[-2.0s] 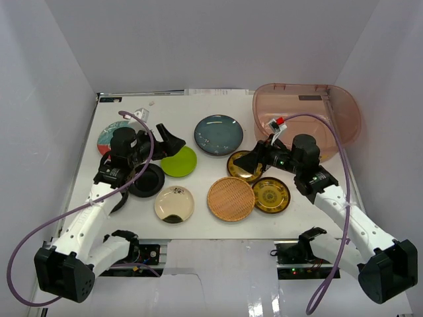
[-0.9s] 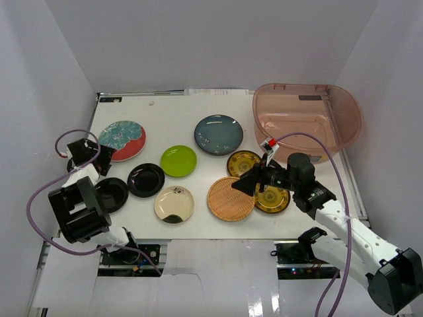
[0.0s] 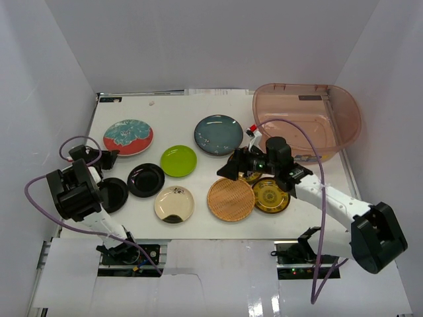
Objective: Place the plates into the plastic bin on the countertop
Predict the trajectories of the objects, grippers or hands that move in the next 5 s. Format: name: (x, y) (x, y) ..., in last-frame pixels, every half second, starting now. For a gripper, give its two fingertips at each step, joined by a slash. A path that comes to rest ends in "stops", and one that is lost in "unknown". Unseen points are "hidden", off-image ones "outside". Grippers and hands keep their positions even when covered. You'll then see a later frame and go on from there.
red and teal floral plate: (128, 137) (178, 128) (195, 135) (246, 122) (297, 114) (297, 128) stops
dark teal plate: (219, 135) (219, 135) (219, 135) (219, 135) (219, 135) (219, 135) (220, 136) (219, 135) (219, 116) (230, 126) (272, 126)
robot's left gripper: (118, 150)/(118, 150) (158, 139)/(158, 139) (177, 145)/(177, 145) (181, 132)/(185, 126) (191, 120)/(200, 114) (194, 129)/(202, 125) (202, 135)/(202, 135) (200, 135)/(200, 135) (197, 114)/(197, 114) (194, 129)/(199, 125) (177, 158)/(191, 159)
robot's right gripper: (217, 172)/(228, 168) (203, 135)/(217, 133) (218, 135)/(222, 136) (248, 122)/(249, 122) (316, 120)/(316, 121) (309, 128)/(317, 136) (302, 114)/(319, 123) (298, 113)/(317, 121) (243, 111)/(259, 110) (241, 124)/(242, 124) (323, 113)/(323, 114)

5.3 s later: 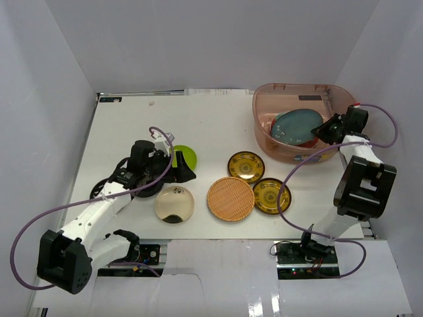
orange wicker plate: (231, 199) (231, 199) (231, 199) (234, 199) (233, 195) (236, 187) (238, 161) (288, 113) (298, 119) (298, 128) (299, 131)
robot's left gripper: (181, 175)/(195, 176) (198, 190)/(213, 192) (203, 192)/(219, 195) (219, 187)/(219, 187) (213, 183)/(213, 183) (221, 175)/(221, 175) (207, 161)/(219, 165) (176, 166)/(196, 172) (176, 172)/(195, 178) (176, 174)/(196, 179) (166, 184)/(185, 183)
robot's right gripper: (313, 130)/(314, 131) (310, 123)/(324, 136) (312, 115)/(330, 126) (285, 159)/(299, 165) (282, 178)/(298, 185) (250, 183)/(261, 180) (250, 173)/(251, 172) (306, 105)/(306, 106) (304, 128)/(307, 130) (307, 110)/(323, 122) (233, 158)/(241, 157)

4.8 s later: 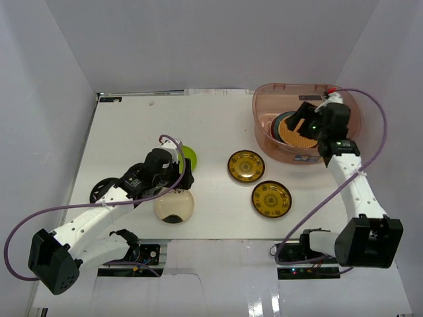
lime green plate: (178, 161) (178, 161) (179, 161) (183, 160) (217, 123) (273, 128) (299, 131) stops
cream plate with dark patch: (174, 204) (174, 204) (174, 204) (175, 204) (183, 192) (194, 178) (212, 160) (232, 151) (245, 139) (290, 128) (302, 129)
robot's left gripper: (174, 175)/(193, 179) (154, 201)/(172, 193) (149, 219)/(163, 208) (156, 215)/(164, 209) (166, 199)/(166, 199) (172, 184)/(172, 184) (193, 160)/(193, 160) (215, 148)/(215, 148) (210, 150)/(223, 148) (216, 165)/(230, 162) (224, 162)/(233, 160)
robot's right gripper: (284, 121)/(299, 126) (209, 175)/(218, 174) (191, 164)/(200, 165) (199, 160)/(199, 160) (235, 124)/(235, 125) (317, 125)/(317, 125) (305, 119)/(319, 129) (240, 138)/(253, 133) (254, 132)/(255, 132) (317, 121)/(318, 121) (313, 115)/(327, 129)

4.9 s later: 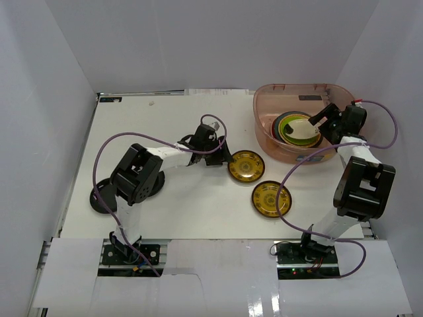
yellow patterned plate: (246, 166) (240, 170) (231, 172) (232, 164) (297, 115) (299, 126) (299, 129) stops
yellow patterned plate: (272, 199) (272, 199) (272, 199) (272, 199) (272, 199) (272, 199) (260, 201) (235, 181) (225, 163) (278, 129) (296, 123)
robot's left gripper: (222, 163)/(233, 161) (230, 164)/(230, 164) (214, 169)/(214, 169) (212, 163)/(220, 162) (237, 185)/(247, 186) (249, 191)/(260, 193) (252, 192)/(252, 192) (211, 170)/(211, 170) (193, 166)/(207, 165) (152, 184)/(168, 174) (139, 202)/(150, 187)
robot's right gripper: (311, 119)/(323, 132) (285, 117)/(301, 124) (240, 154)/(256, 150) (246, 152)/(246, 152) (317, 114)/(317, 114) (312, 115)/(324, 126) (280, 122)/(296, 126) (236, 157)/(249, 151) (237, 152)/(237, 151) (310, 111)/(310, 111) (306, 122)/(315, 130)

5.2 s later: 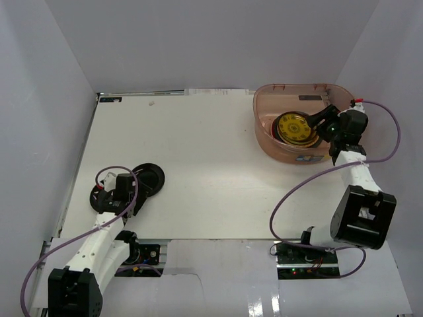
glossy black plate: (146, 180) (160, 175) (178, 171) (205, 154) (290, 103) (298, 126) stops
glossy black plate: (109, 195) (109, 195) (109, 195) (109, 195) (109, 195) (109, 195) (109, 195) (109, 195) (110, 197) (117, 199) (176, 164)
robot's left gripper: (140, 203)/(149, 189) (148, 189)/(148, 189) (165, 181)/(165, 181) (171, 171)/(180, 165) (184, 166)/(195, 170) (190, 156)/(203, 164) (176, 128)/(191, 136) (181, 143)/(194, 153) (182, 149)/(197, 158) (169, 146)/(187, 154) (157, 139)/(178, 144)
robot's right gripper: (307, 118)/(316, 126) (230, 137)/(242, 136) (199, 164)/(212, 163) (206, 154)/(207, 154) (311, 111)/(312, 112) (295, 113)/(309, 123) (166, 167)/(179, 164) (128, 185)/(140, 182) (122, 194)/(129, 193) (133, 202)/(133, 202) (196, 157)/(196, 157)

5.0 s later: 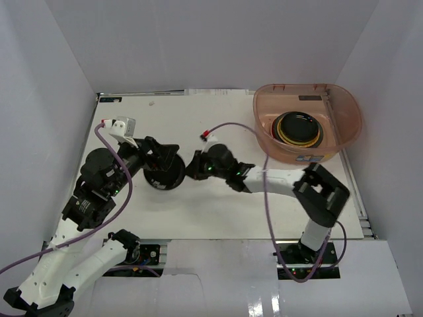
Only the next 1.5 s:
glossy black plate: (165, 170) (288, 106) (296, 121) (298, 124)
robot's left gripper: (157, 140)/(178, 144) (160, 153)/(181, 155) stops
robot's right gripper: (184, 171)/(184, 171) (301, 119)/(301, 119) (308, 126)/(310, 127) (312, 105)/(322, 113)

